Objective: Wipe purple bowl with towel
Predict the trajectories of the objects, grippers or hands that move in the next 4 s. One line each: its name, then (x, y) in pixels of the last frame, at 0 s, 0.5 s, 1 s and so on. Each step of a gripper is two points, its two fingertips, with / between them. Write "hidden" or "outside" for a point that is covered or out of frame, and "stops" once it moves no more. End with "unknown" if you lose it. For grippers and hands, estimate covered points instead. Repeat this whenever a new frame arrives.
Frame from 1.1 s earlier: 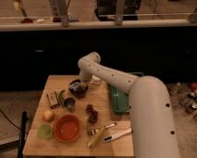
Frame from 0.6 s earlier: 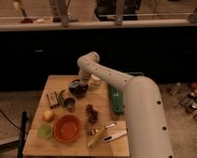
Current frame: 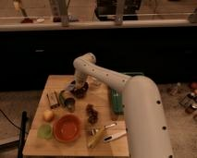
dark purple bowl: (79, 89) (78, 89) (78, 88) (78, 88) (79, 89) (78, 91) (78, 92) (78, 92) (78, 93)
gray-blue towel: (75, 88) (74, 92) (78, 90) (80, 87) (80, 87) (77, 87) (75, 90) (73, 94) (72, 96)
robot's right gripper: (77, 88)/(77, 87) (79, 91)/(79, 90) (85, 90)/(85, 89) (87, 86)/(87, 85) (85, 86)/(84, 85) (80, 86)/(80, 85) (77, 87)/(77, 86) (75, 91)/(75, 90) (79, 94)/(79, 93)

